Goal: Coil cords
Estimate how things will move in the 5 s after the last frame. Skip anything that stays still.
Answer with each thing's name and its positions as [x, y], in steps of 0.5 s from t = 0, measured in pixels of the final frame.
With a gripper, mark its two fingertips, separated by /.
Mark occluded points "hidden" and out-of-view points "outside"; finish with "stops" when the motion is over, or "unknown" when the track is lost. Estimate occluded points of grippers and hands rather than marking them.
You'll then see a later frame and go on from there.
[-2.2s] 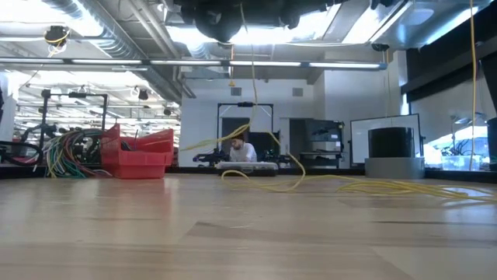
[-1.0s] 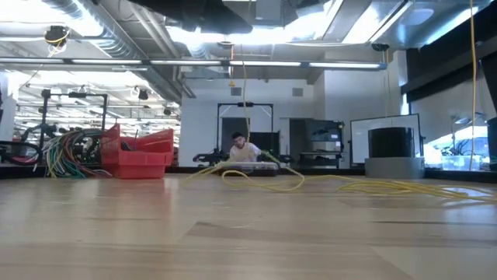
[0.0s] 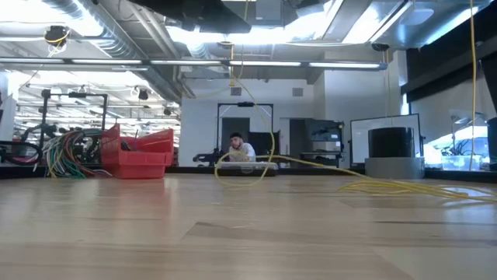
yellow cord: [281, 158] [273, 157] [281, 158] [285, 161] [287, 165] [295, 149] [317, 126] [309, 134] [301, 146] [301, 168] [325, 180]
black spool: hidden [268, 0] [262, 41] hidden hidden hidden hidden hidden hidden hidden hidden
robot's left gripper: [249, 52]/[249, 52] [223, 42]/[223, 42] [220, 22]/[220, 22] [236, 14]/[236, 14] [242, 35]/[243, 35] [244, 33]/[245, 32] [243, 37]/[243, 37] [238, 53]/[238, 53] [227, 73]/[227, 73] [220, 84]/[220, 84] [212, 64]/[213, 62]
robot's right gripper: outside outside [275, 36]/[275, 36] [243, 40]/[243, 40] outside outside outside outside outside outside outside

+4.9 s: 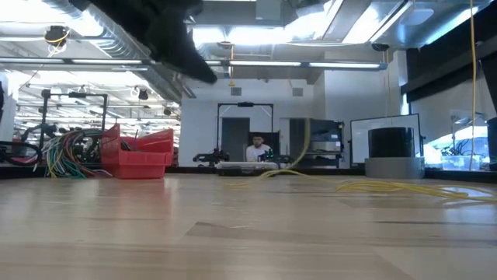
yellow cord: [322, 179] [335, 183] [328, 184] [326, 184] [326, 184] [319, 181] [302, 173] [290, 177] stops
black spool: hidden hidden hidden hidden hidden hidden [252, 0] hidden [258, 29] [251, 43] [222, 40]
robot's left gripper: [214, 77]/[215, 76] [225, 14]/[226, 8] [261, 16]/[265, 11] [279, 39]/[284, 35] [282, 49]/[283, 49] [254, 45]/[254, 45] [201, 15]/[201, 15] [196, 24]/[196, 24] [199, 18]/[199, 18] outside [235, 8]/[235, 8]
robot's right gripper: outside outside outside outside outside outside outside outside [266, 10]/[266, 10] [260, 38]/[260, 38] [235, 33]/[235, 33]

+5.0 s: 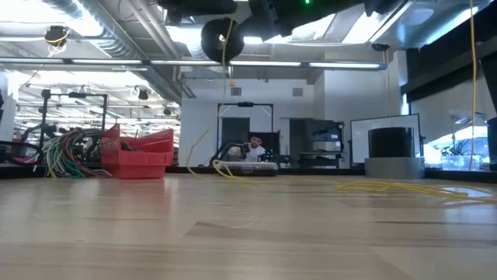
black spool: [222, 40] [218, 12] hidden hidden hidden hidden hidden hidden [221, 22] [219, 13] [221, 1]
robot's left gripper: [235, 8]/[235, 8] [241, 33]/[241, 33] [240, 53]/[240, 53] [246, 48]/[246, 47] [258, 42]/[261, 37] [248, 49]/[249, 46] [237, 58]/[237, 58] [191, 38]/[191, 38] outside [246, 10]/[246, 9] [247, 28]/[247, 27]
robot's right gripper: [235, 33]/[235, 33] outside outside outside outside outside outside outside [237, 33]/[237, 33] [230, 8]/[231, 8] outside

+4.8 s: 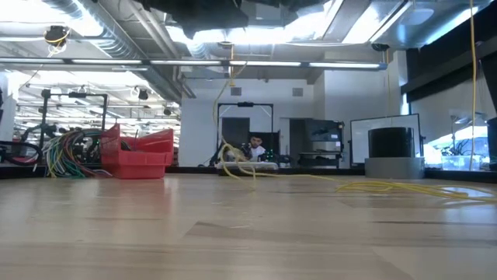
yellow cord: [289, 176] [292, 167] [301, 143] [303, 147] [300, 149] [307, 141] [315, 132] [314, 132] [315, 141] [317, 140] [322, 144]
black spool: [221, 1] hidden hidden hidden [244, 0] [246, 17] [249, 37] [231, 14] [236, 14] [236, 8] [232, 1]
robot's left gripper: [248, 28]/[248, 28] [248, 26]/[248, 26] [246, 33]/[246, 32] [240, 48]/[240, 48] [218, 52]/[218, 52] [202, 46]/[202, 45] outside outside [256, 20]/[257, 20] [253, 24]/[254, 23] [255, 15]/[256, 15]
robot's right gripper: outside outside outside outside outside [267, 15]/[267, 15] [259, 29]/[259, 29] [244, 6]/[244, 6] outside outside outside

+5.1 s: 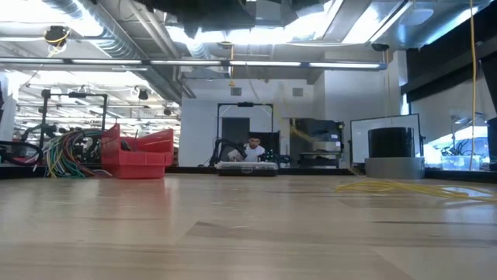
yellow cord: [323, 145] [335, 132] [338, 151] [327, 169] [320, 176] [319, 177] [319, 177] [318, 175] [316, 176] [314, 176] [312, 178]
black spool: [231, 0] hidden hidden hidden hidden hidden [225, 57] [226, 48] [240, 53] [242, 59] [237, 61]
robot's left gripper: [253, 25]/[253, 24] [253, 21]/[253, 21] [252, 26]/[252, 26] [249, 37]/[249, 37] [221, 57]/[221, 57] [194, 35]/[194, 35] outside outside [202, 26]/[202, 26] [193, 34]/[193, 34] [159, 73]/[159, 73]
robot's right gripper: outside outside outside outside outside [255, 12]/[255, 12] [244, 43]/[244, 43] [231, 29]/[231, 30] [248, 42]/[249, 42] [250, 44]/[250, 44] [241, 36]/[241, 36]

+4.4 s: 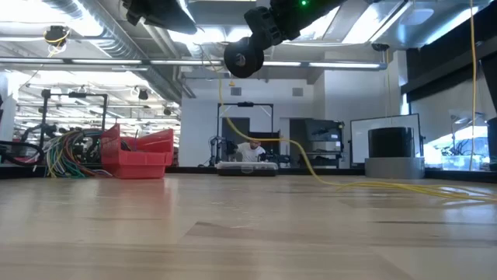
yellow cord: [315, 175] [313, 178] [311, 181] [309, 184] [309, 184] [309, 184] [309, 184] [309, 184] [309, 184] [316, 184] [330, 173]
black spool: [243, 58] [238, 61] [233, 63] [228, 65] [220, 66] [214, 63] [231, 32] [245, 11] hidden hidden hidden
robot's left gripper: [195, 32]/[195, 32] [166, 63]/[166, 63] [167, 71]/[168, 71] [171, 63]/[171, 63] [206, 29]/[206, 29] [239, 37]/[239, 37] [240, 62]/[241, 62] [238, 66]/[238, 66] [218, 92]/[218, 92] [205, 107]/[204, 107] [224, 72]/[223, 69]
robot's right gripper: [250, 44]/[250, 44] [245, 42]/[245, 42] [227, 33]/[227, 33] [234, 52]/[234, 52] [232, 69]/[232, 69] [224, 51]/[224, 51] [237, 7]/[238, 7] outside outside outside outside

